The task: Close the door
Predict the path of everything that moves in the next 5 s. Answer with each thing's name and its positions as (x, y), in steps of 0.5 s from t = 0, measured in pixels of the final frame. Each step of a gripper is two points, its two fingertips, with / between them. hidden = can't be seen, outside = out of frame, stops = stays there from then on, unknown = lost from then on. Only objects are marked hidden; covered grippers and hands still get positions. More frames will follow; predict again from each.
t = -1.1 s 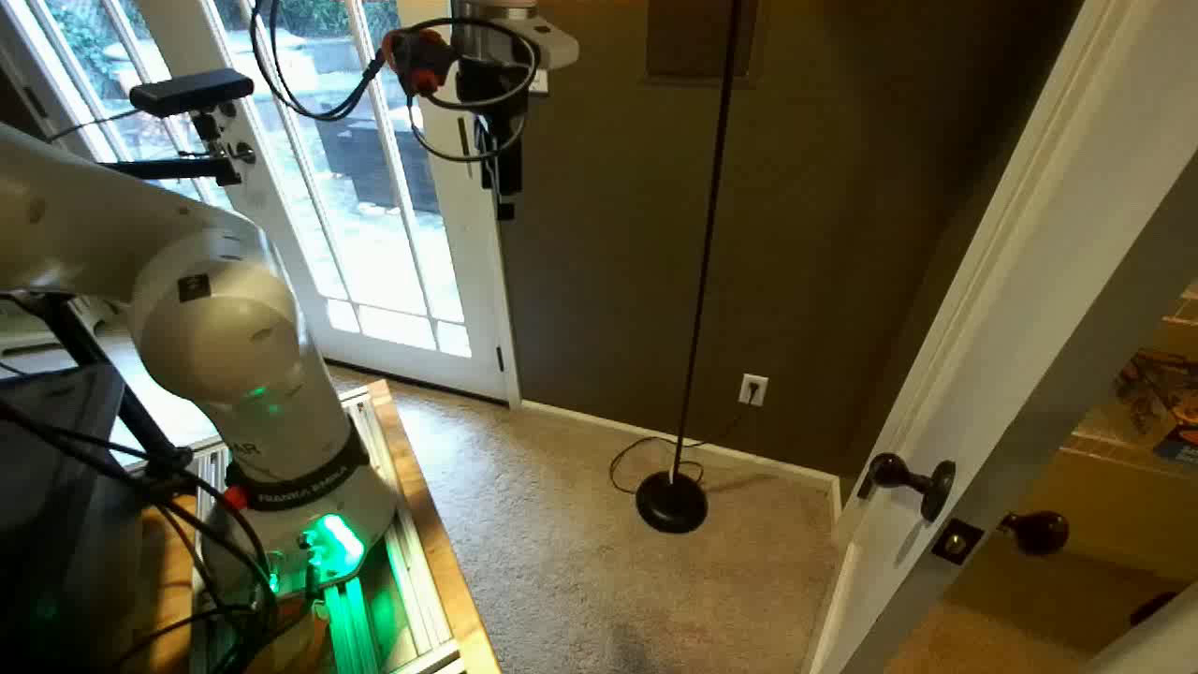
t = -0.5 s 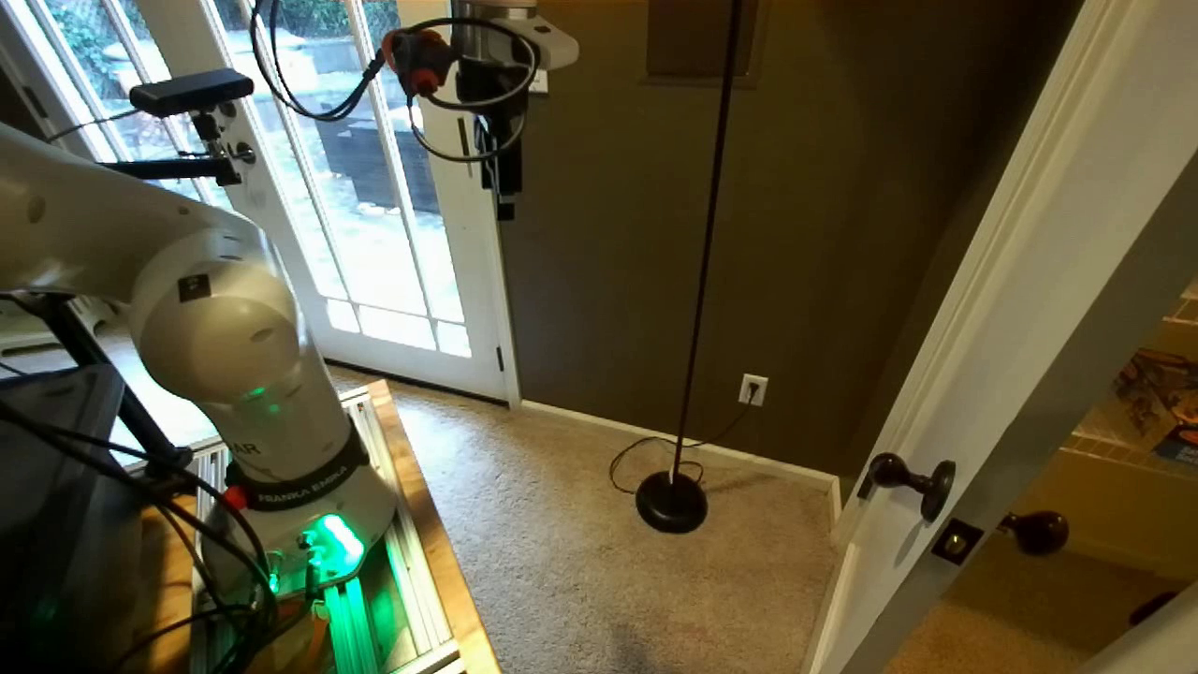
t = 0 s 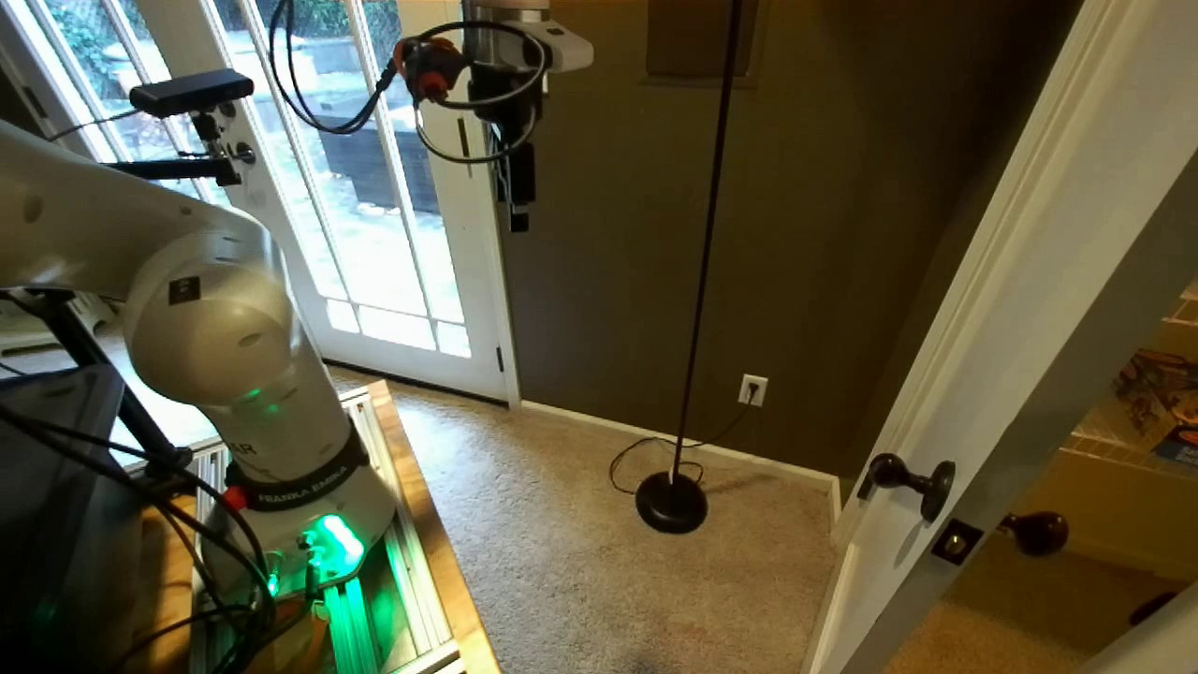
white door with dark knob: (1035, 337) (1035, 337) (1035, 337) (1035, 337) (1035, 337) (1035, 337) (1035, 337) (1035, 337) (1035, 337) (1043, 349) (1048, 362)
gripper: (520, 229)/(508, 202) (615, 291)/(604, 270) (725, 310)/(721, 294) (812, 321)/(812, 321) (834, 322)/(834, 322) (844, 337)/(844, 337) (883, 375)/(883, 375) (916, 423)/(916, 423) (957, 451)/(957, 451) (985, 475)/(985, 475) (1050, 488)/(1050, 488)

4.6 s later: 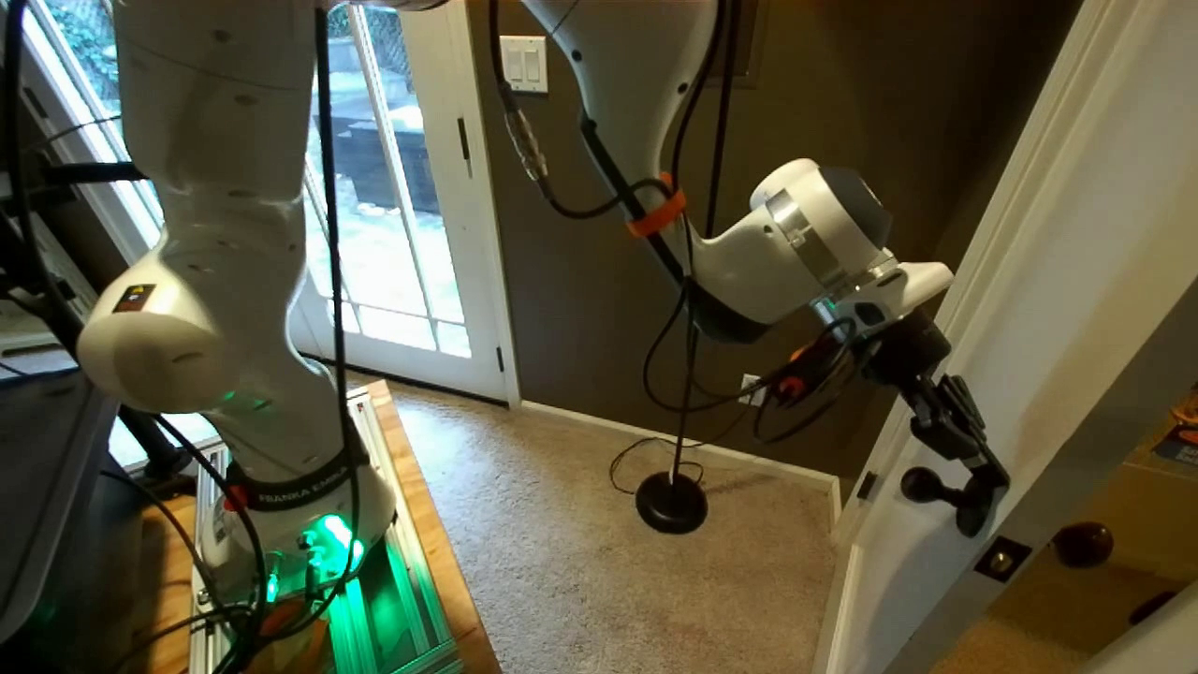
white door with dark knob: (1045, 352) (1049, 364) (1054, 376) (1058, 386) stops
gripper: (995, 481)/(995, 480) (1064, 486)/(1064, 486) (1115, 501)/(1114, 500) (1138, 514)/(1137, 514) (1164, 522)/(1164, 522) (1175, 531)/(1175, 530) (1120, 543)/(1120, 542) (931, 503)/(922, 482) (753, 487)/(743, 443) (706, 472)/(688, 424) (699, 381)/(666, 339)

